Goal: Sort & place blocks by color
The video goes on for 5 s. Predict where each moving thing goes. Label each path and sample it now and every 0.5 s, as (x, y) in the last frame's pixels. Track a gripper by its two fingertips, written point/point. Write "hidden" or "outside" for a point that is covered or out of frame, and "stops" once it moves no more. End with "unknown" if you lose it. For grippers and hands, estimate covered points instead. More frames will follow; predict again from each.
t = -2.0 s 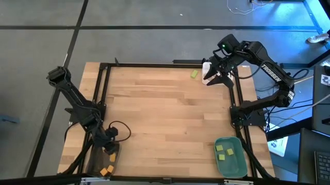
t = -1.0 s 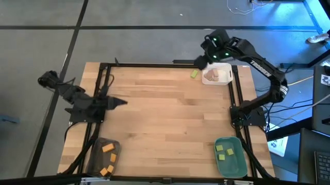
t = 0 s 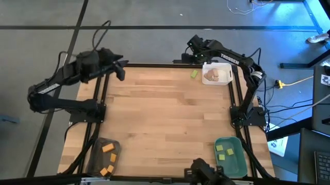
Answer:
long green block: (194, 74) (194, 74) (194, 74) (194, 74) (194, 73) hidden hidden hidden (184, 69) hidden hidden
robot's right gripper: (189, 63)/(194, 63) (189, 68)/(194, 70) (192, 75)/(197, 76) (191, 73)/(195, 75) (191, 73)/(196, 74) (180, 74)/(185, 74) (180, 73)/(185, 73) (182, 66)/(186, 65) (177, 69)/(180, 65) (179, 71)/(181, 67) (181, 74)/(182, 70)

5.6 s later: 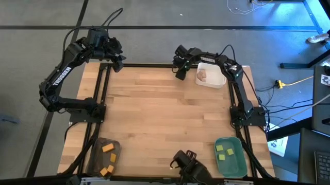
robot's left gripper: (122, 52)/(126, 57) (122, 52)/(125, 58) (125, 56)/(126, 63) (132, 61)/(132, 67) (147, 72)/(144, 78) (155, 70)/(152, 76) (155, 68)/(153, 74) (155, 66)/(153, 73) (151, 65)/(151, 72) (143, 64)/(143, 69) (126, 67)/(126, 67)
robot's right gripper: (180, 74)/(181, 72) (179, 77)/(180, 76) (183, 77)/(185, 76) (193, 96)/(195, 95) (228, 138)/(230, 137) (230, 152)/(232, 150) (229, 151)/(232, 148) (225, 149)/(229, 147) (208, 104)/(212, 102) (208, 86)/(212, 83) (209, 74)/(209, 74)

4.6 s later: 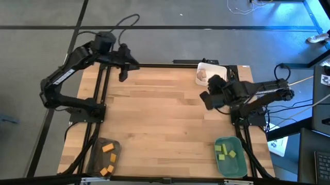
robot's left gripper: (140, 64)/(140, 68) (122, 69)/(122, 69) (107, 75)/(107, 75) (94, 82)/(94, 82) (89, 85)/(89, 85) (92, 86)/(92, 86) (107, 81)/(107, 81) (120, 84)/(120, 84) (125, 90)/(125, 90) (130, 96)/(130, 96) (130, 95)/(130, 95)
robot's right gripper: (210, 83)/(212, 81) (208, 72)/(208, 72) (210, 74)/(210, 74) (218, 78)/(218, 78) (225, 82)/(225, 82) (234, 84)/(234, 84) (221, 83)/(221, 83) (213, 86)/(213, 86) (210, 90)/(210, 90) (209, 93)/(209, 93) (208, 94)/(208, 94)

